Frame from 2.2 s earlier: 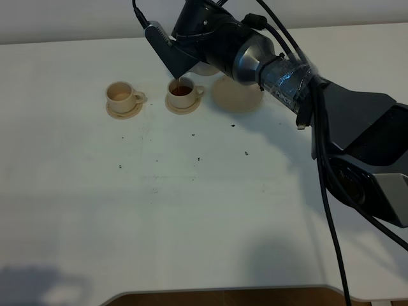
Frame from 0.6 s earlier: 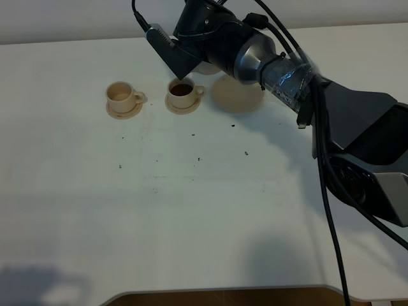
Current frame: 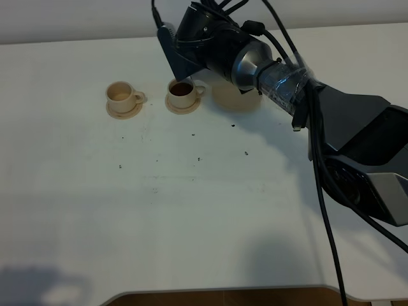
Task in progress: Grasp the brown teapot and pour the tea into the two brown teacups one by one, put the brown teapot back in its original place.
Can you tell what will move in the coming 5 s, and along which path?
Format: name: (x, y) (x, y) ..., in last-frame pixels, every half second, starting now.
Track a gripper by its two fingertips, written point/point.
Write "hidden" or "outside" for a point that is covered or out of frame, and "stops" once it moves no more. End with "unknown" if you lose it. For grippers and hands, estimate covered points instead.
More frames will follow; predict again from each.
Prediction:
brown teapot: (208, 60) (211, 69) (186, 72) (190, 111) (168, 84) (161, 77) (154, 71) (146, 65) (144, 61) (142, 57) (140, 56)
black robot gripper: (225, 62)/(230, 57) (229, 79)/(235, 74) (203, 87)/(210, 82) (210, 123)/(216, 118) (186, 98)/(193, 92) (179, 88)/(185, 82) (172, 78)/(177, 72) (165, 68)/(169, 62) (162, 60)/(166, 54) (159, 52)/(163, 47) (157, 49)/(161, 44)

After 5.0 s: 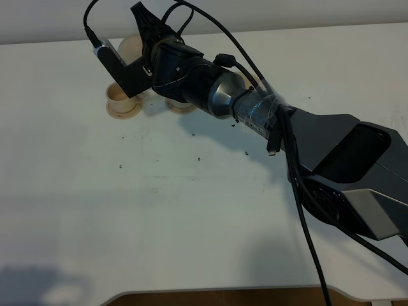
brown teapot: (140, 56) (140, 59) (137, 55) (136, 53) (135, 51) (133, 49) (133, 47) (133, 45) (133, 45) (130, 45) (127, 45)
black robot gripper: (157, 49)/(161, 44) (155, 50)/(159, 45) (152, 43)/(156, 38) (150, 39)/(154, 34) (147, 35)/(152, 31) (144, 32)/(149, 28) (143, 29)/(149, 26) (142, 26)/(148, 23) (142, 26)/(147, 22) (139, 25)/(145, 23) (135, 25)/(142, 23)

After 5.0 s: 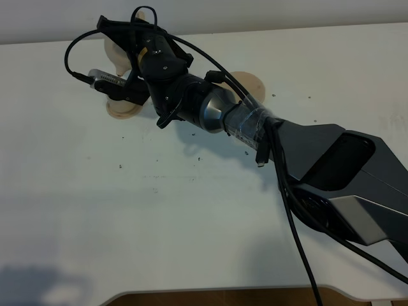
brown teapot: (127, 45) (133, 49) (139, 54) (151, 68) (169, 87) (142, 122) (147, 113) (204, 89) (239, 76) (239, 82) (239, 85)
black robot gripper: (135, 25)/(142, 23) (144, 35)/(150, 31) (153, 44)/(158, 39) (169, 66)/(173, 61) (188, 97)/(194, 92) (164, 131)/(170, 127) (168, 124)/(175, 119) (224, 100)/(231, 96) (257, 88)/(264, 84) (256, 94)/(263, 91) (258, 98)/(266, 96)

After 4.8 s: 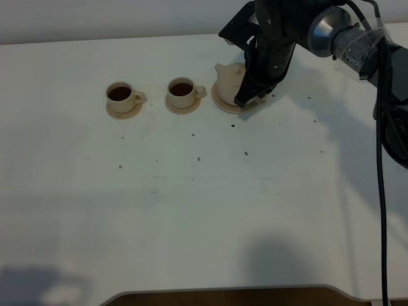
black robot gripper: (256, 98)/(263, 94) (260, 98)/(271, 98) (264, 97)/(278, 102) (286, 118)/(302, 126) (368, 205)/(377, 214) outside outside outside outside outside outside

